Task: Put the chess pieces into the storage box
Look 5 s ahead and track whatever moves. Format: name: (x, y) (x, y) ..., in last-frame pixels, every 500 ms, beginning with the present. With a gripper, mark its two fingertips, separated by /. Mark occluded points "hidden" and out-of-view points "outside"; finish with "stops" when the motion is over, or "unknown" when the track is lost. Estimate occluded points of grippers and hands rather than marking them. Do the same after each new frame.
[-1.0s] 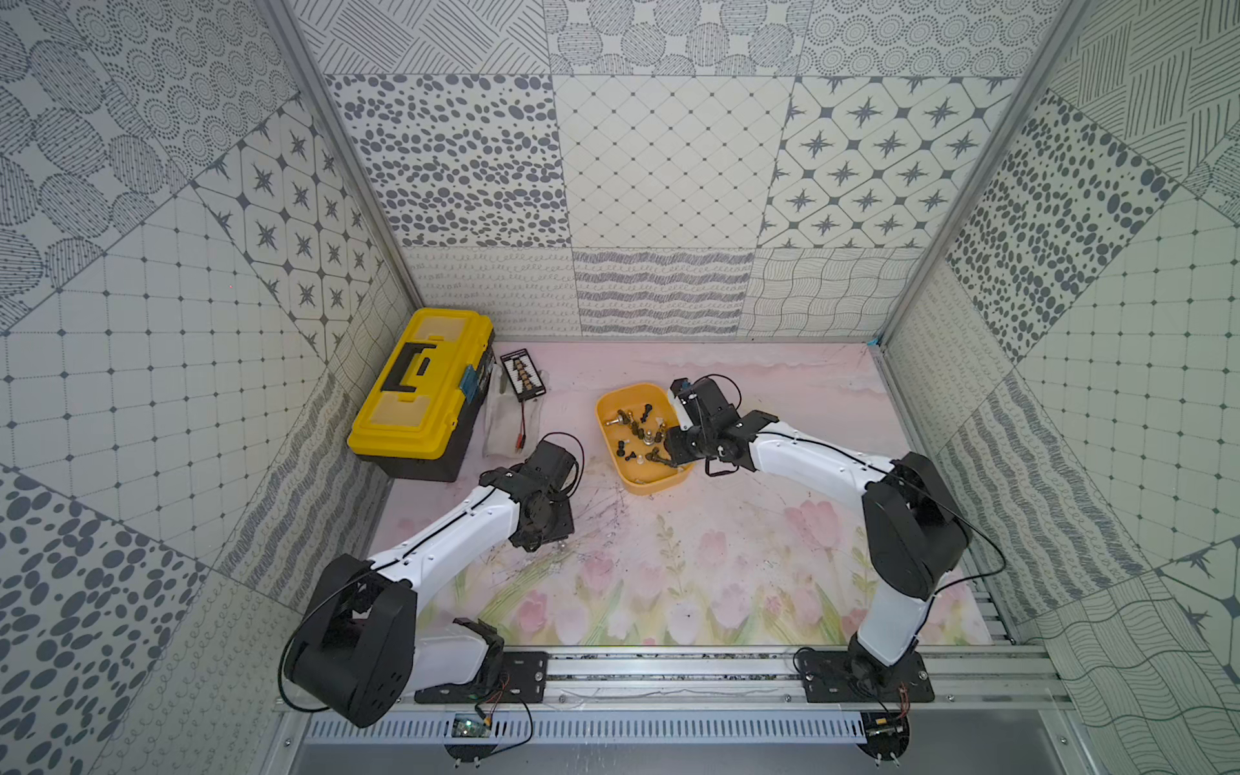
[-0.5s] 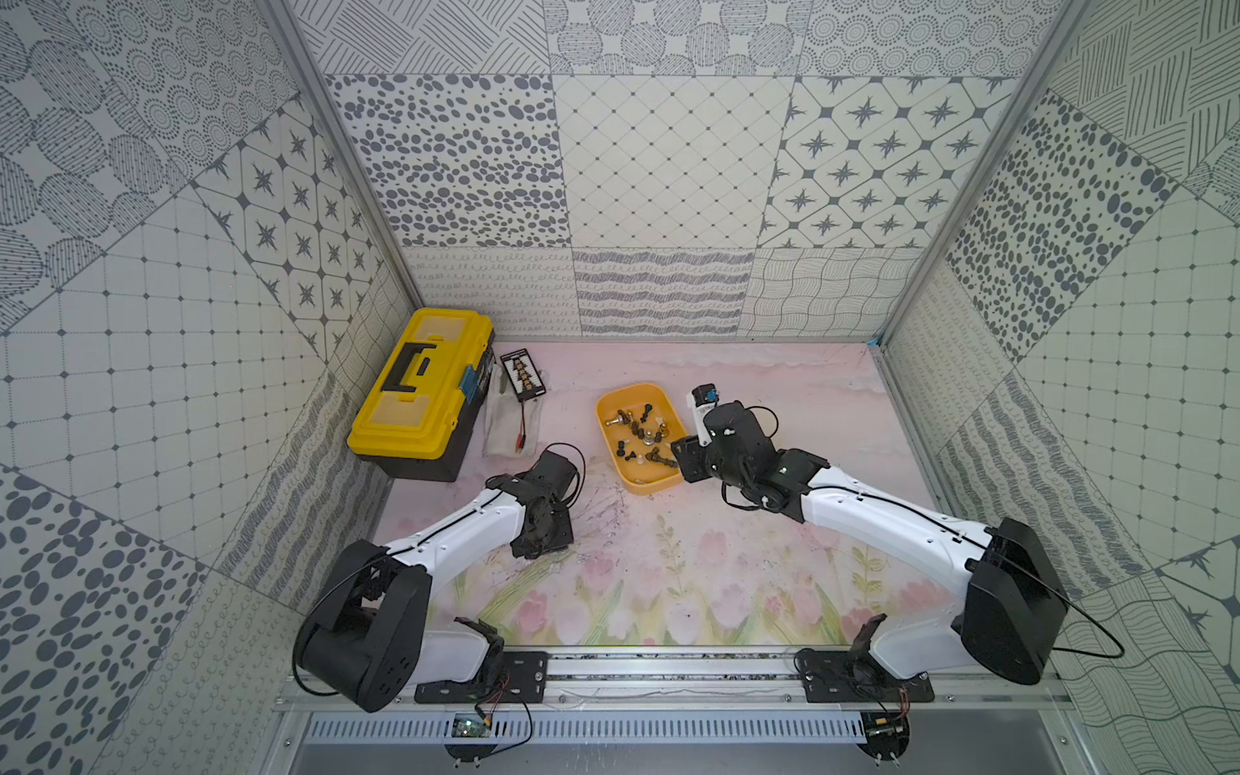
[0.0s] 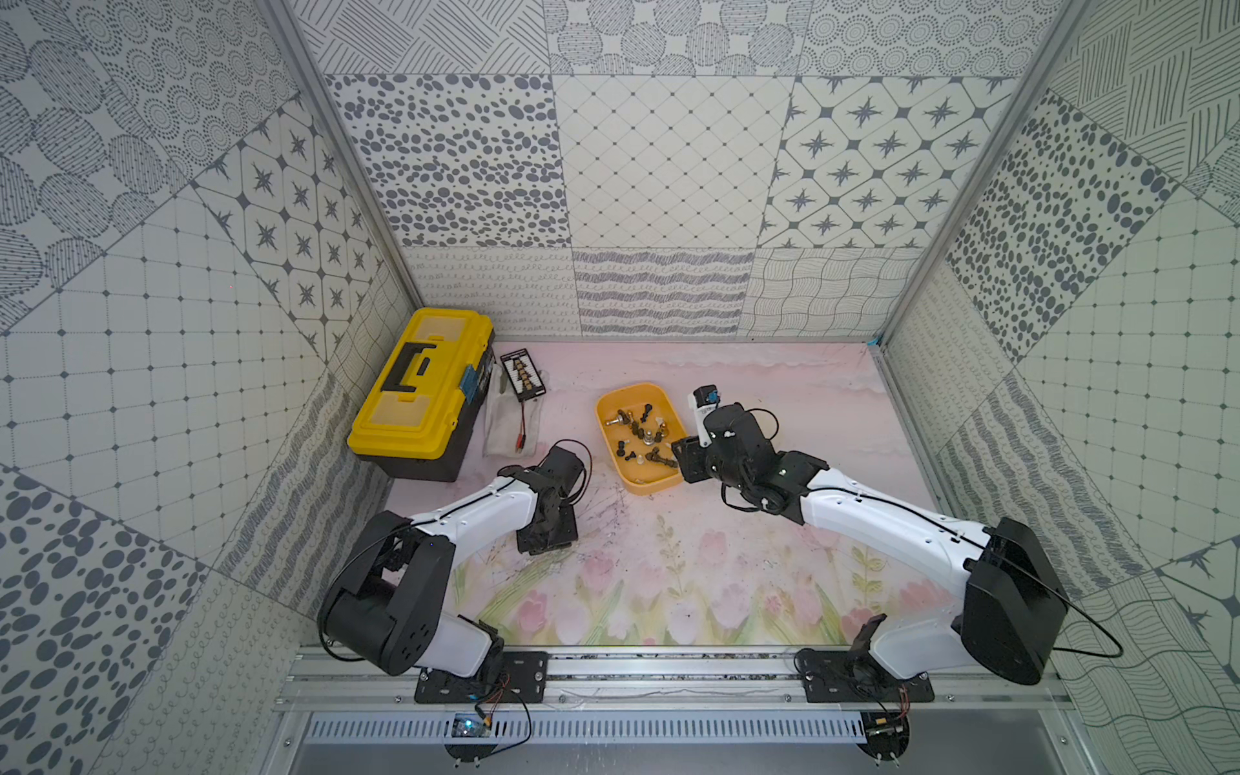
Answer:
left gripper: (541, 552)/(554, 548) (542, 548)/(556, 544) (547, 540)/(561, 536) (553, 532)/(567, 529) (556, 526)/(569, 522) (575, 479)/(588, 475) (626, 437)/(639, 434) (644, 434)/(657, 431) (650, 439)/(663, 437) (629, 448)/(641, 443) (554, 485)/(570, 482)
right gripper: (680, 465)/(674, 446) (684, 467)/(678, 448) (682, 465)/(677, 446) (677, 468)/(672, 449) (675, 458)/(669, 439) (693, 435)/(689, 413) (715, 422)/(711, 399) (723, 418)/(719, 396) (718, 423)/(714, 402) (766, 421)/(767, 401) (807, 465)/(815, 443)

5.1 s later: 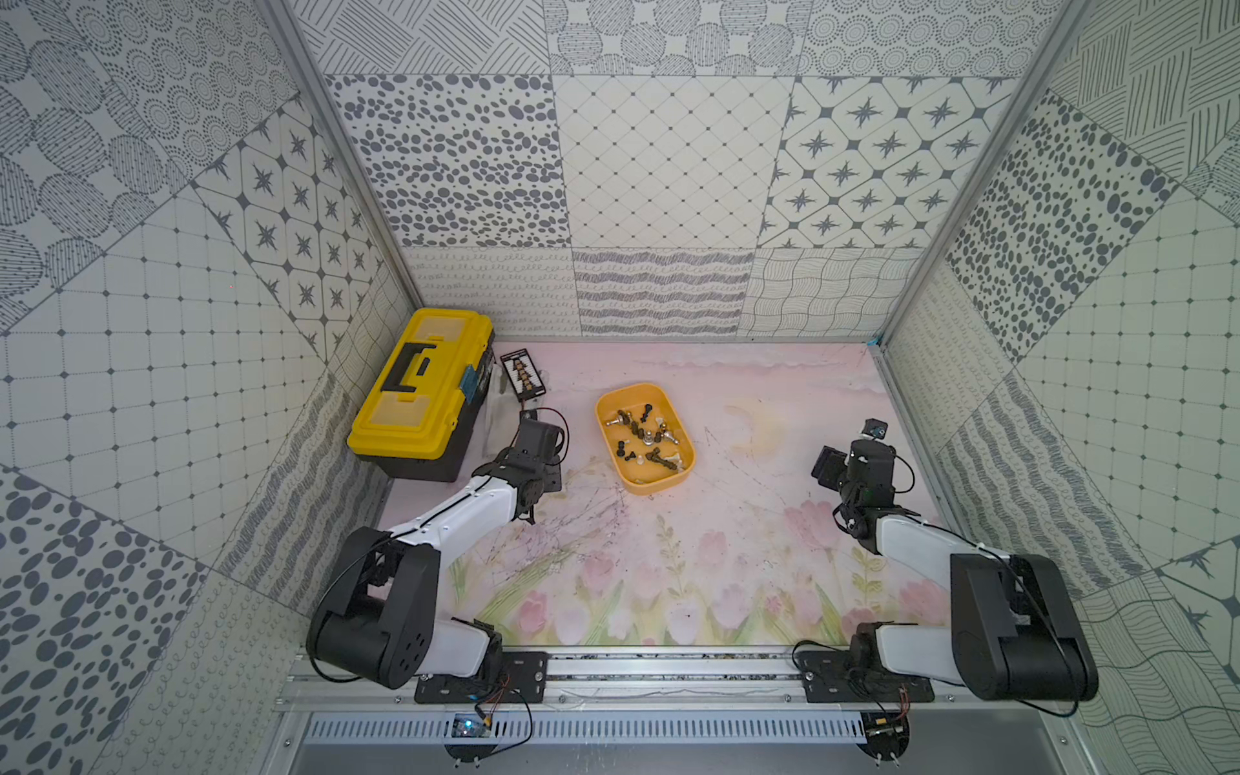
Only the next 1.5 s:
left gripper: (537, 494)/(554, 492) (538, 499)/(549, 486) (548, 490)/(551, 467) (554, 479)/(552, 453)
right gripper: (814, 477)/(823, 453) (797, 468)/(800, 441) stops

